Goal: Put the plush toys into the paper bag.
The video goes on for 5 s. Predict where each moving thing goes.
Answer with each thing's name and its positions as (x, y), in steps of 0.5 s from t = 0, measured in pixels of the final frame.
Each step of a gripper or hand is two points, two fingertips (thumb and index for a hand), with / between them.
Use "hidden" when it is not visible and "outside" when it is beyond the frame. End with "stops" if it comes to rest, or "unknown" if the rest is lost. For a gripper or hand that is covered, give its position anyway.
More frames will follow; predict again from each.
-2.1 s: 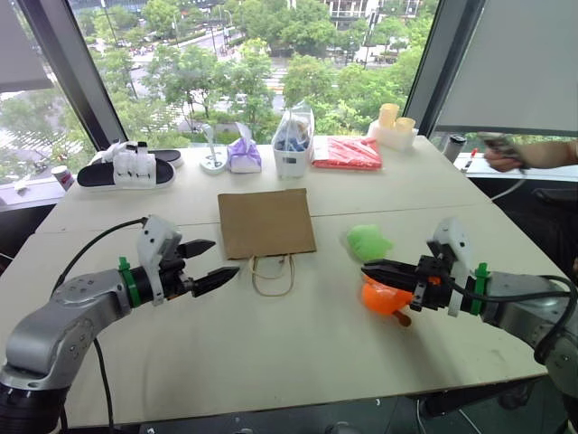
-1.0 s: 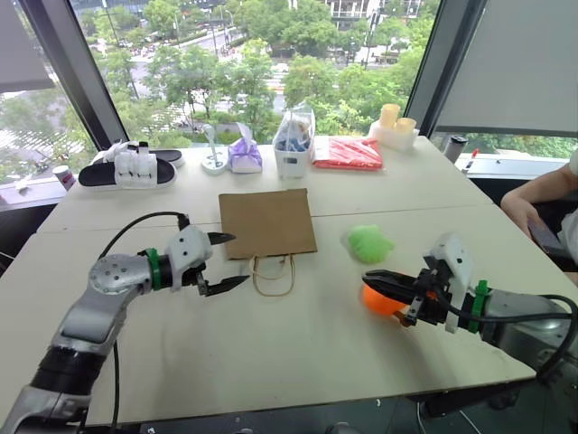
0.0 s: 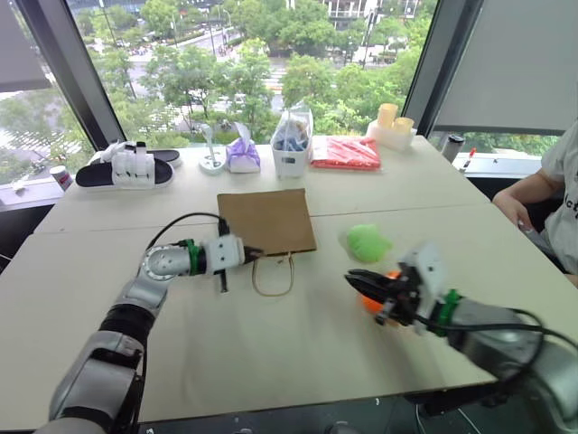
brown paper bag: (266, 224) (270, 236) (263, 237) (267, 246) (272, 245) (272, 245) (272, 245) (271, 246) (272, 247) (271, 251) (271, 251)
orange plush toy: (387, 295) (386, 290) (383, 289) (385, 290) (387, 289) (387, 284) (360, 278) (281, 262) (272, 254) (272, 261) (270, 261)
dark smartphone: (538, 241) (531, 236) (527, 234) (532, 236) (536, 238) (536, 238) (536, 238) (536, 238) (536, 235) (534, 229) (530, 231)
left gripper: (265, 251)/(265, 255) (284, 201)/(284, 205) (268, 147)/(269, 151) (277, 197)/(279, 200) (284, 195)/(285, 198) (285, 193)/(286, 196) (285, 193)/(286, 196) (291, 187)/(292, 191) (292, 185)/(293, 189) (289, 188)/(290, 192) (289, 189)/(289, 193)
right gripper: (344, 276)/(349, 270) (285, 260)/(288, 256) (278, 261)/(281, 257) (305, 258)/(314, 250) (364, 300)/(391, 273) (370, 295)/(392, 276) (357, 285)/(363, 280) (276, 269)/(283, 264) (261, 259)/(275, 243) (295, 258)/(319, 234) (348, 246)/(372, 228)

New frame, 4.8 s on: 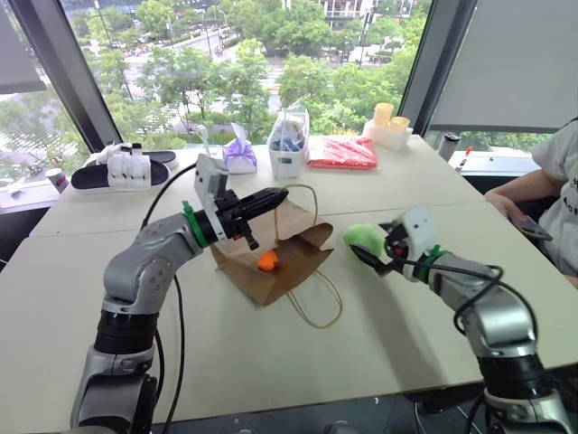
brown paper bag: (271, 251) (272, 251) (274, 249) (271, 245) (271, 245) (272, 245) (273, 240) (275, 231) (287, 229) (303, 229) (307, 230)
orange plush toy: (270, 261) (271, 261) (272, 260) (270, 250) hidden hidden hidden (278, 225) (287, 231) hidden hidden
green plush toy: (366, 243) (361, 238) (354, 234) (304, 233) (294, 240) (295, 243) (296, 234) (296, 220) (307, 213) (318, 208) (322, 211)
dark smartphone: (530, 227) (531, 233) (536, 227) (527, 225) (524, 226) (525, 227) (531, 229) (538, 231) stops
left gripper: (287, 190)/(288, 193) (290, 189)/(290, 193) (289, 188)/(290, 192) (291, 181)/(292, 185) (292, 184)/(293, 187) (290, 186)/(291, 189) (291, 173)/(292, 176) (292, 151)/(293, 154) (285, 163)/(286, 166) (274, 159)/(275, 162) (257, 172)/(272, 181)
right gripper: (350, 245)/(378, 225) (349, 246)/(366, 232) (345, 242)/(356, 233) (290, 243)/(300, 234) (277, 251)/(290, 233) (309, 281)/(334, 263) (328, 268)/(348, 258) (340, 233)/(346, 231) (345, 207)/(348, 205) (342, 190)/(346, 187) (342, 167)/(367, 156)
human hand: (525, 219)/(511, 222) (527, 221)/(514, 223) (530, 216)/(516, 220) (520, 214)/(507, 214) (515, 216)/(503, 212) (515, 218)/(504, 215) (523, 219)/(510, 219) (531, 220)/(516, 223) stops

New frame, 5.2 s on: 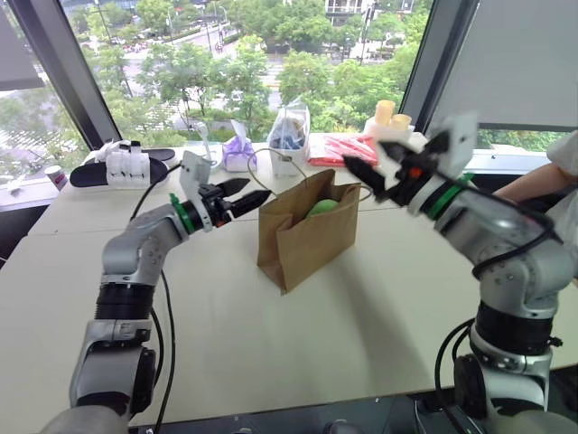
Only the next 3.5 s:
brown paper bag: (308, 231) (308, 231) (312, 231) (317, 233) (324, 235) (345, 236) (344, 258) (340, 259)
green plush toy: (322, 212) (322, 212) (326, 211) hidden hidden hidden hidden (354, 243)
left gripper: (250, 180)/(272, 192) (242, 212)/(258, 228) (266, 232)/(281, 255) (282, 231)/(294, 246) (294, 235)/(299, 241) (310, 233)/(313, 236) (302, 239)/(303, 253) (290, 231)/(290, 261)
right gripper: (342, 156)/(377, 142) (398, 195)/(425, 193) (324, 231)/(328, 228) (343, 231)/(346, 228) (367, 230)/(371, 228) (424, 248)/(428, 246) (440, 258)/(444, 255) (432, 261)/(435, 259)

